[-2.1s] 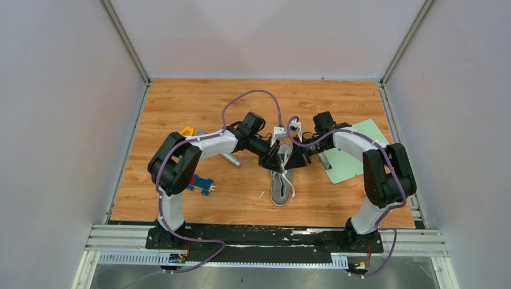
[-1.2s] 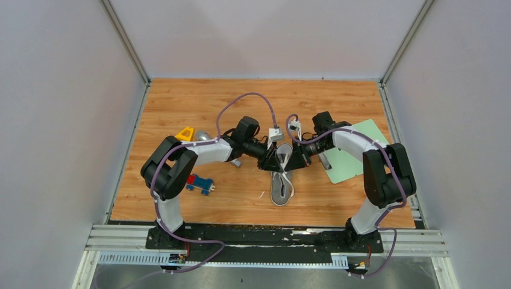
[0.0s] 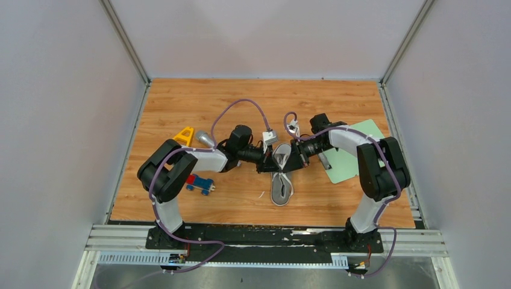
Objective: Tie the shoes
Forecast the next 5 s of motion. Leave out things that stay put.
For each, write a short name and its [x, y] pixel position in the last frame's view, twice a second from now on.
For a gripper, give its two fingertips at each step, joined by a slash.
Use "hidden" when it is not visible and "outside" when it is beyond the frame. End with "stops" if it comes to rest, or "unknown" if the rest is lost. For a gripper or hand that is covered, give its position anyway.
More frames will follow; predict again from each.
robot's right gripper: [282, 172]/[282, 171] [288, 170]/[288, 170] [295, 160]/[296, 159] [286, 165]/[287, 164] [284, 168]/[285, 166] [282, 169]/[283, 168] [281, 171]/[282, 169] [281, 171]/[282, 169] [280, 170]/[281, 170] [283, 166]/[283, 166] [283, 166]/[283, 165]

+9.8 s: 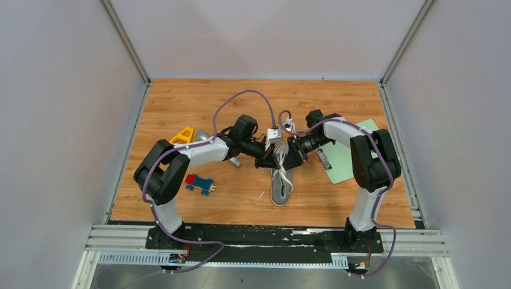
robot's left gripper: [280, 168]/[280, 168] [280, 168]/[280, 168] [280, 168]/[280, 168] [280, 167]/[280, 168] [278, 158]/[279, 163] [281, 158]/[284, 160] [285, 156]/[287, 157] [287, 155]/[288, 155] [279, 160]/[279, 160] [268, 162]/[268, 162] [262, 163]/[267, 167]
robot's right gripper: [283, 169]/[283, 168] [282, 169]/[282, 168] [280, 170]/[281, 169] [282, 168]/[282, 168] [285, 164]/[285, 164] [285, 165]/[285, 164] [285, 165]/[285, 165] [285, 165]/[286, 164] [290, 165]/[290, 165] [296, 169]/[296, 169] [292, 168]/[295, 165]

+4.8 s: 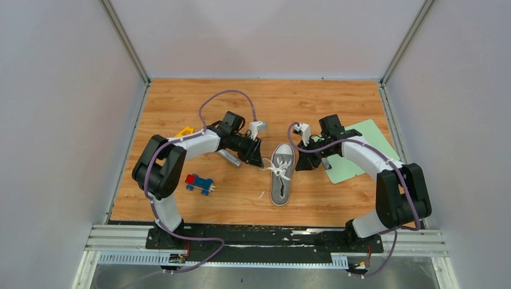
robot's left gripper: [261, 164]/[264, 166] [267, 160]/[271, 164] [270, 160]/[272, 162] [270, 160]/[272, 162] [269, 163]/[269, 163] [260, 168]/[260, 168] [250, 176]/[250, 176] [249, 175]/[249, 175] [255, 173]/[255, 173] [260, 170]/[260, 170] [266, 152]/[267, 153]
robot's right gripper: [296, 169]/[296, 168] [284, 163]/[287, 161] [283, 167]/[284, 166] [282, 168]/[284, 167] [286, 167]/[287, 167] [299, 174]/[299, 174] [299, 175]/[299, 174] [299, 174]/[299, 174] [297, 175]/[298, 174] [295, 171]/[298, 167] [281, 175]/[284, 168]

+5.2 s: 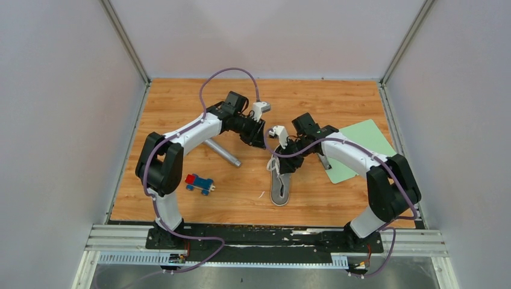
grey sneaker: [282, 175] [282, 175] [282, 175] [282, 175] [282, 175] [282, 175] [282, 175] [282, 175] [276, 177] [267, 179] [266, 180]
robot's left gripper: [263, 145]/[266, 147] [254, 143]/[257, 145] [240, 141]/[244, 143] [241, 143]/[244, 145] [243, 144]/[246, 147] [261, 161]/[263, 164] [277, 170]/[279, 173] [290, 162]/[291, 162] [286, 162]/[286, 162] [270, 156]/[272, 159] [275, 163]/[279, 168]
robot's right gripper: [280, 173]/[282, 168] [280, 170]/[282, 165] [273, 184]/[272, 174] [276, 177]/[276, 175] [271, 143]/[271, 142] [293, 124]/[299, 115] [295, 151]/[302, 150] [294, 151]/[300, 151] [294, 150]/[300, 150] [288, 154]/[293, 157] [296, 149]/[303, 152]

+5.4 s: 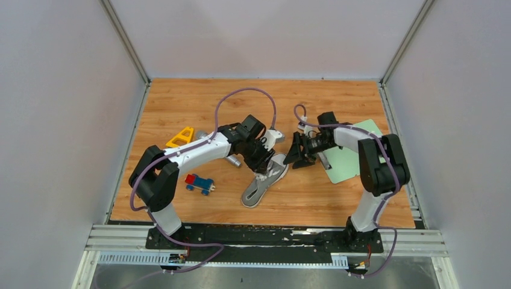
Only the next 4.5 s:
grey sneaker: [265, 180] [255, 176] [247, 175] [248, 178] [252, 182] stops
white shoelace: [266, 172] [255, 162] [250, 165] [250, 168] [250, 171] [250, 172] [249, 172] [249, 172] [250, 171] [250, 167]
blue and red toy car: [200, 184] [200, 184] [173, 182] [164, 181] stops
robot's left gripper: [263, 169]/[265, 173] [251, 156]/[251, 156] [243, 157]/[248, 160] [227, 171]/[237, 175] [249, 186]/[255, 191] [236, 162]/[244, 166] [237, 166]/[243, 167] [243, 162]/[246, 161] [248, 168]/[248, 168] [256, 144]/[256, 144]
robot's right gripper: [284, 163]/[291, 167] [277, 154]/[278, 155] [277, 149]/[281, 149] [265, 176]/[268, 177] [267, 164]/[271, 164] [266, 160]/[271, 161] [254, 166]/[259, 166] [259, 162]/[264, 162] [265, 159]/[270, 158] [269, 156]/[273, 150]

